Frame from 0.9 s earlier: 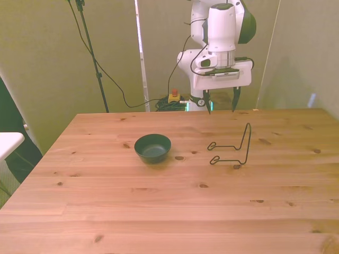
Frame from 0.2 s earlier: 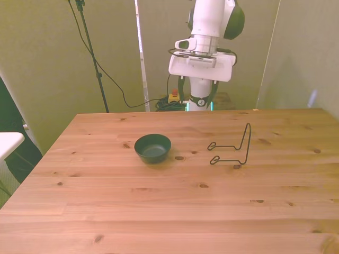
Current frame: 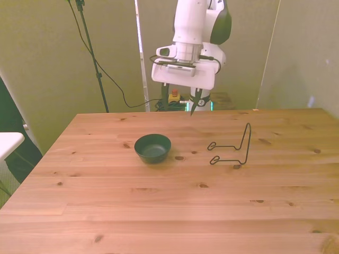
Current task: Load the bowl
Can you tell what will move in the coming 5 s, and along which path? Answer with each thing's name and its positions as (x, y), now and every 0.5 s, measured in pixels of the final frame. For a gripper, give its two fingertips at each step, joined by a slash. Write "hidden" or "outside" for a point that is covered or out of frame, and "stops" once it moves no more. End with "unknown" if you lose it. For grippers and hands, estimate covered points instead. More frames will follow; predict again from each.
dark green bowl: (153, 149) (153, 149) (153, 149) (153, 149) (153, 149) (153, 149) (153, 149) (154, 149) (167, 130) (196, 95) (210, 92)
gripper: (166, 110)/(189, 114) (157, 122)/(180, 127) (155, 132)/(179, 137) (158, 143)/(181, 148) (159, 148)/(182, 153) (158, 148)/(181, 154) (164, 149)/(181, 153) (169, 150)/(175, 152) (183, 132)/(183, 132) (213, 79)/(213, 79) (221, 78)/(221, 78)

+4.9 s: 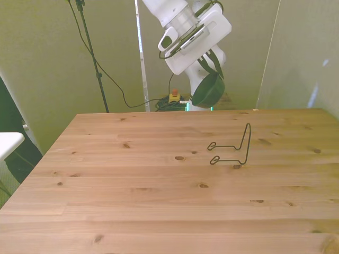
dark green bowl: (208, 91) (218, 98) (223, 112) (226, 125) (228, 130) (229, 130) (229, 130) (229, 135) (231, 139) stops
gripper: (221, 77)/(221, 77) (229, 83)/(229, 83) (232, 103)/(232, 103) (239, 109)/(239, 109) (238, 118)/(238, 118) (241, 119)/(241, 119) (236, 117)/(236, 117) (240, 125)/(240, 125) (242, 129)/(242, 129) (241, 128)/(241, 128) (238, 130)/(243, 126)

